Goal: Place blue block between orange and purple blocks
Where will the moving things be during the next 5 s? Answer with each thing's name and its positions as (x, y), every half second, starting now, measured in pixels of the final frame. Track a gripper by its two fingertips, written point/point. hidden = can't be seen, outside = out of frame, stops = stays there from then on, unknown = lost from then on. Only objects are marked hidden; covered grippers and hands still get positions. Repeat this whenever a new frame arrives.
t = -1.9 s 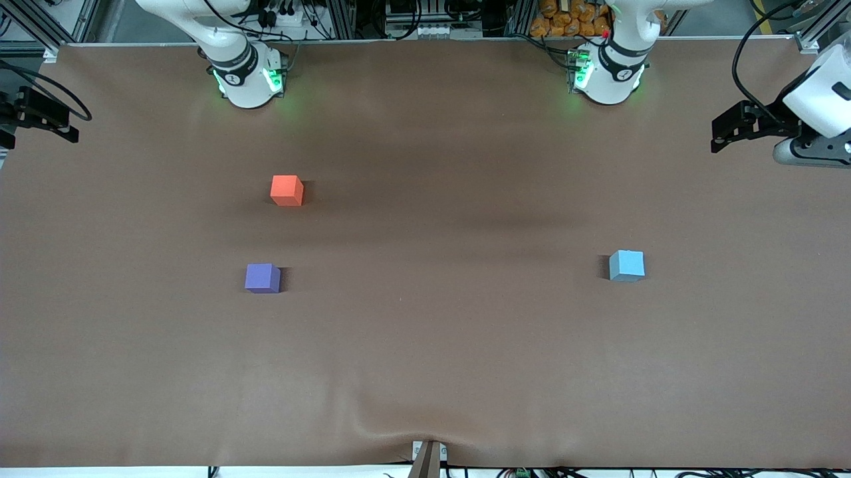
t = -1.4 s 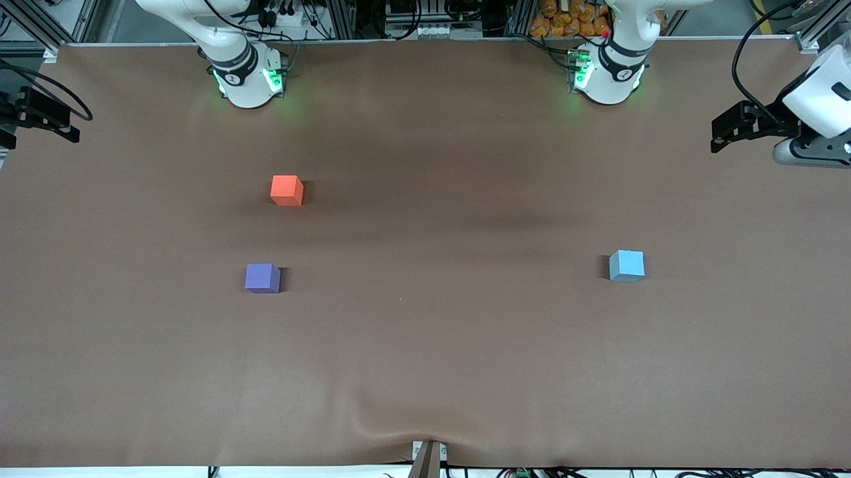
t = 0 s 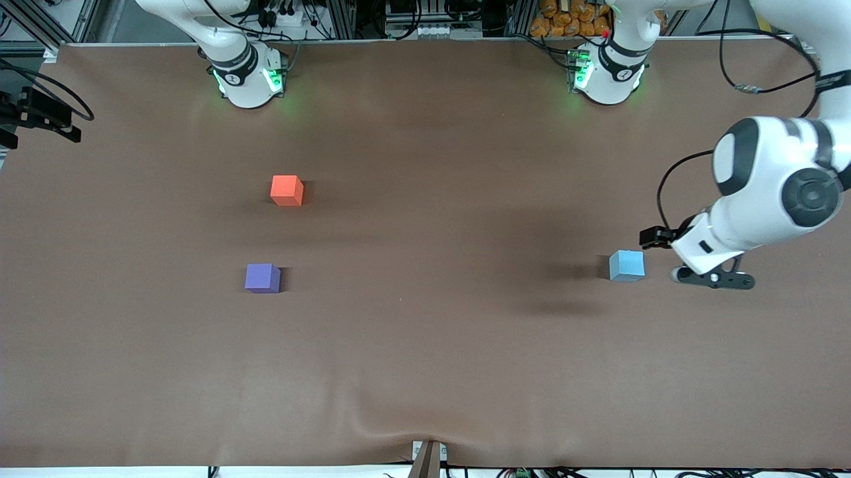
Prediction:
light blue block: (626, 266) (626, 266) (626, 266) (626, 266) (602, 259) (540, 242) (478, 225) (450, 221) (430, 220) (411, 219) (411, 219)
robot's left gripper: (646, 245)/(689, 249) (623, 251)/(661, 255) (611, 265)/(646, 267) (608, 267)/(639, 269) (622, 270)/(644, 272) (605, 252)/(631, 253) (470, 216)/(492, 217) (409, 218)/(428, 218) (394, 218)/(423, 217) (419, 223)/(460, 217) (536, 249)/(580, 234)
robot's right gripper: (19, 143)/(78, 137) (19, 143)/(78, 137) (19, 143)/(79, 137) (19, 143)/(79, 137) (19, 143)/(79, 137) (19, 143)/(79, 137) (18, 144)/(78, 138) (16, 147)/(76, 141) (47, 164)/(103, 157) (125, 195)/(172, 185) (248, 186)/(287, 181)

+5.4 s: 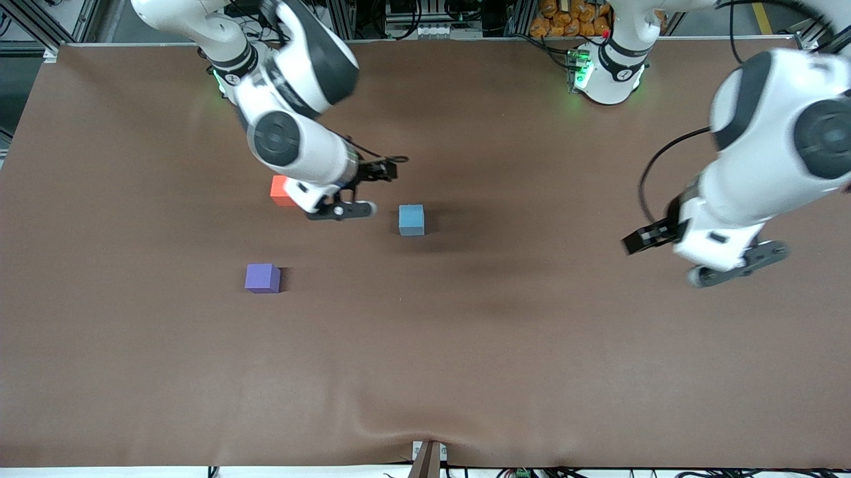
light blue block: (411, 219) (411, 219) (411, 223) (411, 224) (411, 224) (335, 228) (280, 230) stops
robot's left gripper: (631, 248)/(677, 230) (692, 212)/(743, 202) (690, 173)/(742, 173) (719, 165)/(775, 164) (708, 163)/(763, 162) (703, 164)/(758, 162) (706, 162)/(762, 163) (722, 164)/(777, 164) (709, 170)/(763, 171) stops
robot's right gripper: (348, 180)/(388, 177) (384, 197)/(420, 195) (387, 215)/(421, 214) (393, 220)/(427, 219) (402, 221)/(424, 220) (330, 215)/(353, 216) (265, 231)/(285, 230) stops

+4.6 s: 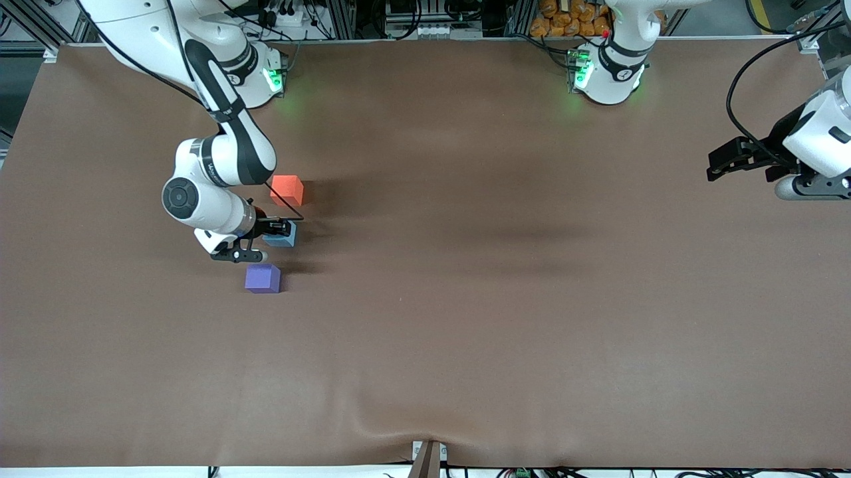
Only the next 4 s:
robot's left gripper: (711, 176)/(765, 176) (710, 177)/(763, 177) (707, 176)/(761, 177) (693, 174)/(747, 177) (698, 175)/(752, 177) (706, 176)/(761, 177) (709, 176)/(764, 177) stops
robot's right gripper: (268, 232)/(286, 233) (263, 233)/(280, 234) (257, 230)/(289, 231) (227, 224)/(265, 221) (108, 203)/(156, 198) (50, 170)/(106, 166) (56, 152)/(111, 149) stops

